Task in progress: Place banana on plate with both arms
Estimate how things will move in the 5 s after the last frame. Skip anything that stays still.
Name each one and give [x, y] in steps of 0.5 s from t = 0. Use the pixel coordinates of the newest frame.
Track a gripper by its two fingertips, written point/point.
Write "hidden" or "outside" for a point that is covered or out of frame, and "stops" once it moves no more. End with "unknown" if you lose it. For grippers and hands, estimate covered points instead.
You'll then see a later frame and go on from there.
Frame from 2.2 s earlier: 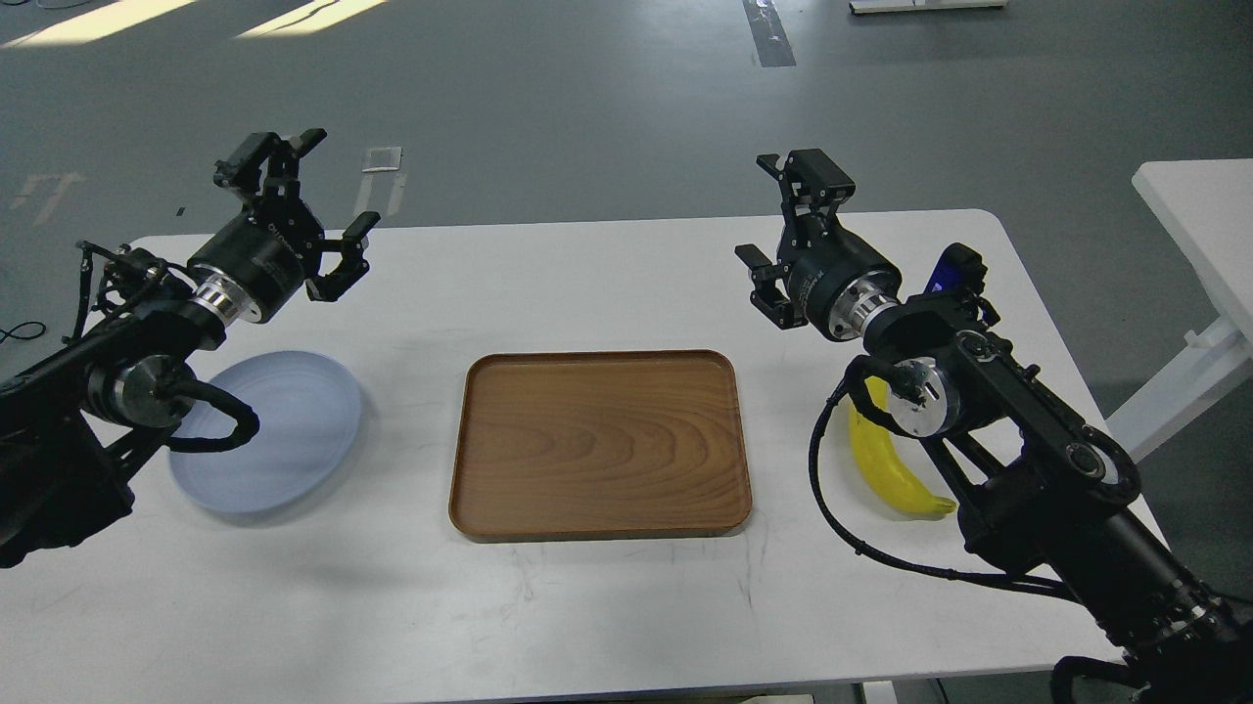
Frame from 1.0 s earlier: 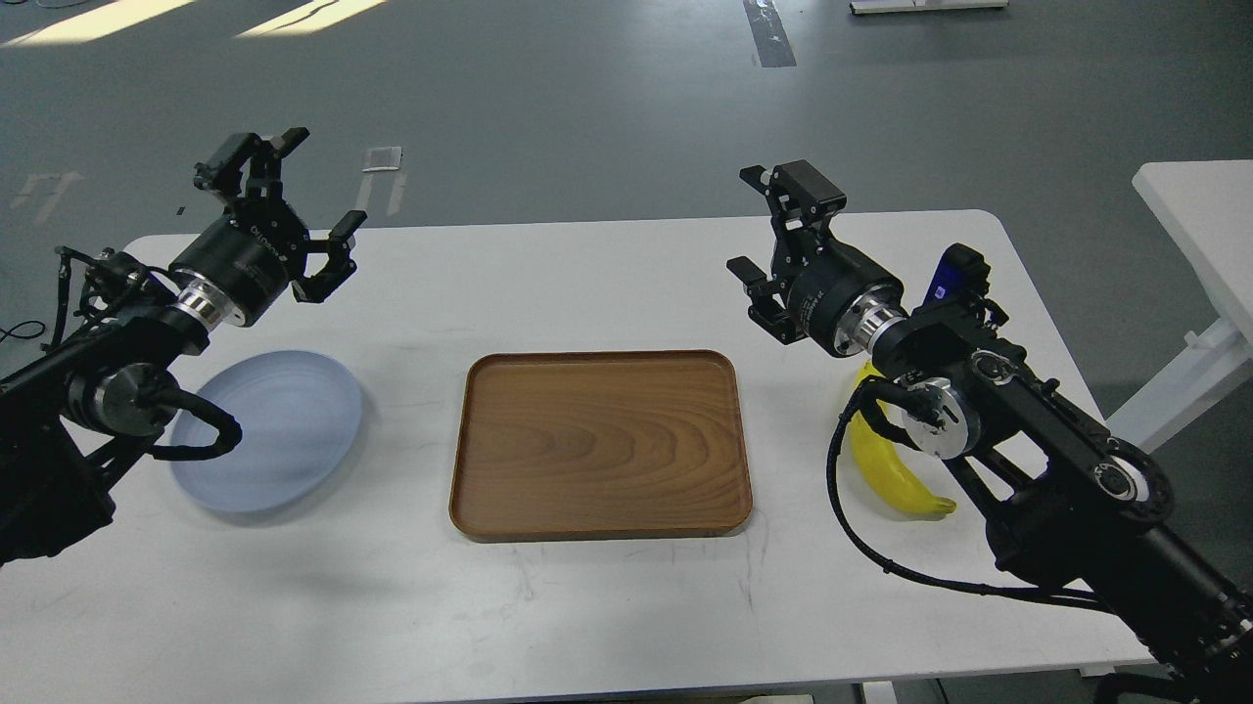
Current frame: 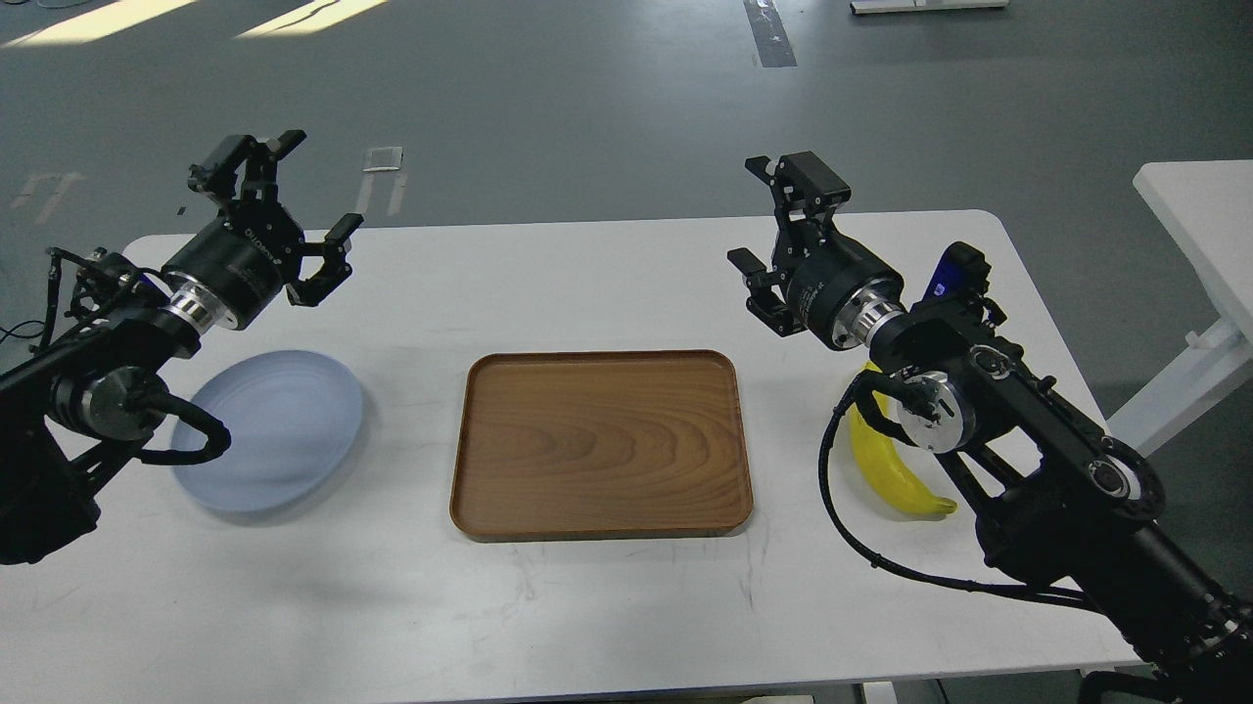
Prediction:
light blue plate: [266, 430] [266, 430] [266, 430] [266, 430] [264, 430] [259, 429] [264, 404] [395, 337] [569, 399] [608, 414] [624, 425]
robot's left gripper: [293, 132]/[351, 208] [356, 209]/[320, 238] [227, 355]/[158, 360] [224, 382]/[168, 391] [203, 398]/[149, 407] [166, 425]/[166, 425] [158, 409]/[158, 409] [357, 297]/[357, 297] [510, 358]/[510, 358] [557, 356]/[557, 356] [584, 372]/[551, 358]
robot's right gripper: [760, 157]/[740, 242] [762, 161]/[739, 245] [770, 179]/[743, 261] [768, 180]/[742, 262] [766, 181]/[740, 263] [766, 183]/[740, 265] [767, 185]/[741, 267] [774, 177]/[746, 259] [781, 171]/[752, 254] stops

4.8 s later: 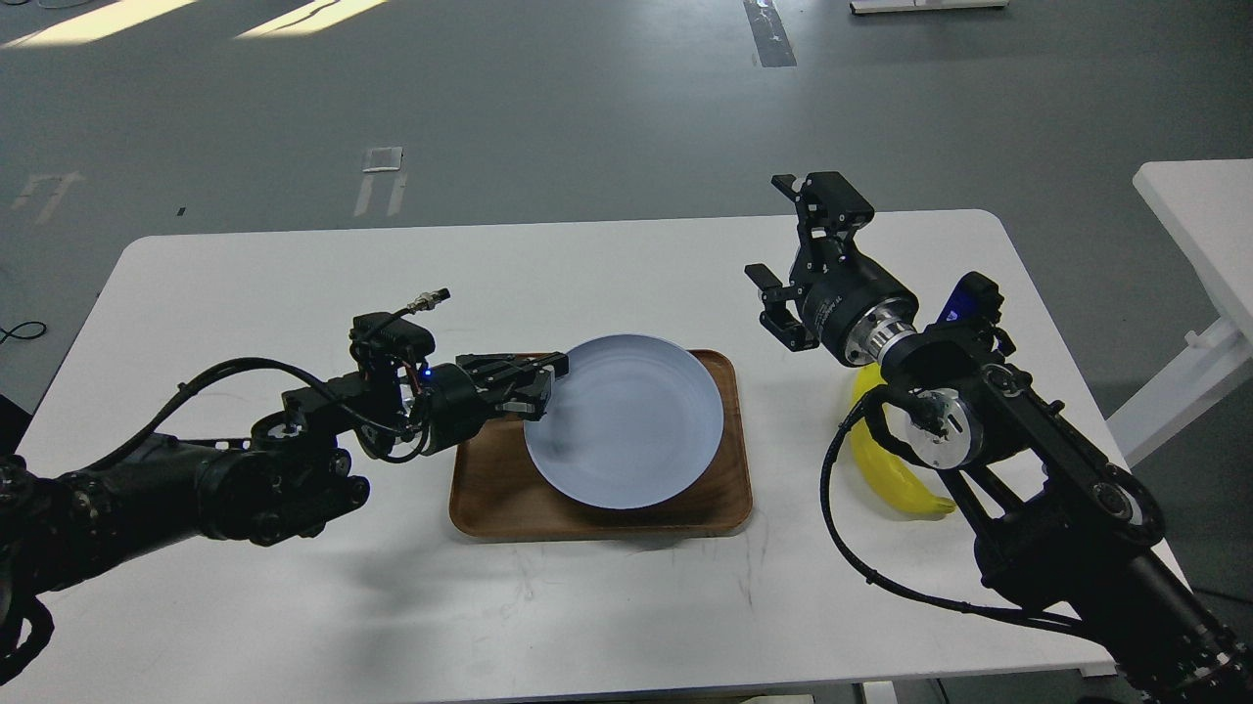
yellow banana: [889, 450] [889, 450] [889, 450] [889, 450] [889, 450] [860, 430] [811, 396] [762, 363] [680, 396] [630, 412] [626, 429]
robot's left gripper: [580, 367]/[558, 358] [583, 360]/[532, 341] [458, 25]/[471, 108] [367, 100]/[414, 180] [368, 109]/[413, 189] [370, 113]/[414, 193] [373, 118]/[414, 198] [375, 121]/[415, 201] [357, 115]/[398, 196] stops
robot's right gripper: [786, 174]/[757, 256] [795, 169]/[763, 251] [861, 163]/[877, 232] [884, 218]/[919, 273] [856, 361]/[923, 366] [848, 420]/[901, 417] [871, 431]/[871, 431] [767, 357]/[767, 357] [648, 418]/[648, 418] [600, 434]/[652, 410] [591, 414]/[659, 390]

